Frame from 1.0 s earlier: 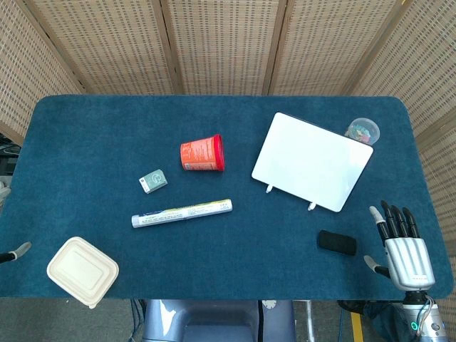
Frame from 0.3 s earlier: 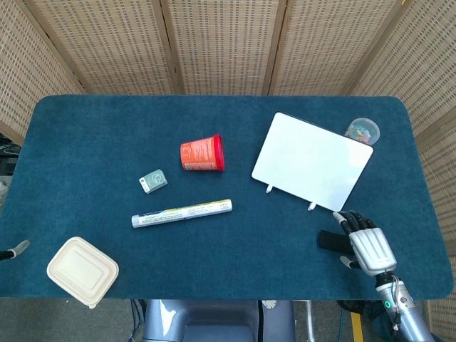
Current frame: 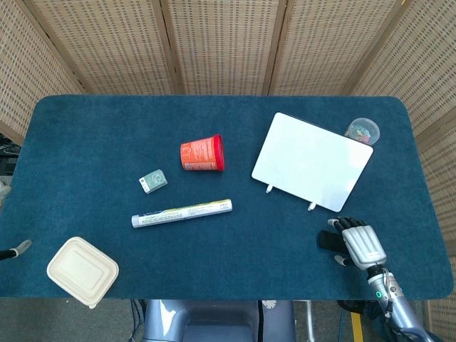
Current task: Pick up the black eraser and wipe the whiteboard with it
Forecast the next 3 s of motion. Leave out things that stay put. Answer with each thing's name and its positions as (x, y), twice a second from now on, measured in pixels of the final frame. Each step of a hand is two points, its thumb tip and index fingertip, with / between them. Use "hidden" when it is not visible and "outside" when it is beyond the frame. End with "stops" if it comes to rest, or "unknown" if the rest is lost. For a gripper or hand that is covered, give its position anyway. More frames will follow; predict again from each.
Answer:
black eraser: (337, 242) (337, 242) (337, 240) (331, 222) (320, 188) (312, 165) (309, 163)
left hand: (31, 242)/(10, 188) (31, 242)/(11, 188) (33, 242)/(14, 188) (33, 242)/(14, 188) (34, 241)/(15, 188) (36, 240)/(18, 187) (37, 239)/(19, 187)
right hand: (336, 256)/(329, 221) (334, 256)/(330, 225) (333, 252)/(331, 225) (327, 233)/(326, 209) (316, 199)/(314, 175) (311, 177)/(307, 150) (309, 175)/(304, 147)

